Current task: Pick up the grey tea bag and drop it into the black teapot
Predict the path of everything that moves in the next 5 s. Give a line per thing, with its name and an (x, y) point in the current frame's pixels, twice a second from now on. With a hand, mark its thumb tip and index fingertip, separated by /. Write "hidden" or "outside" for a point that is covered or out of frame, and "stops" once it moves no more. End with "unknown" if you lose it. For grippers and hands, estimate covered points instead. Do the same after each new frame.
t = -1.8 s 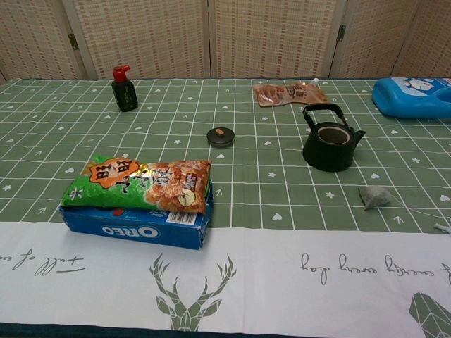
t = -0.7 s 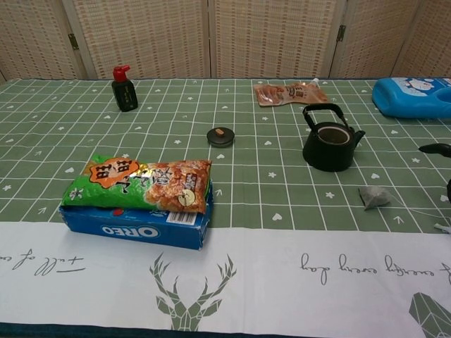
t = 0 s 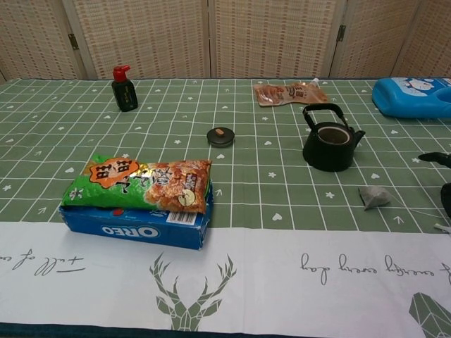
grey tea bag: (374, 196) (374, 196) (374, 196) (374, 196) (374, 196) (374, 196) (374, 196) (374, 196) (370, 175) (359, 138) (346, 126)
five-fingered robot hand: outside (450, 233)/(447, 225) (445, 231)/(442, 224) (439, 229)/(437, 223) (435, 225)/(432, 222) (433, 224)/(431, 221) (434, 217)/(431, 213) (428, 183)/(426, 178) (416, 102)/(415, 97) (402, 35)/(401, 30) (381, 30)/(380, 25)

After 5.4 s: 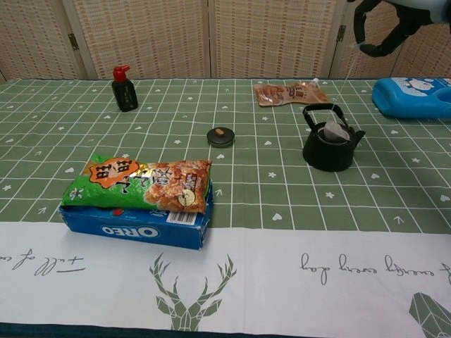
five-fingered robot hand: (361, 48)/(360, 43) (338, 63)/(338, 58) (323, 98)/(321, 94) (304, 132)/(289, 120) (336, 134)/(278, 82) (372, 112)/(331, 64) (374, 136)/(339, 101) (368, 151)/(337, 124) (357, 163)/(331, 137) (355, 159)/(329, 134) (399, 115)/(360, 69)

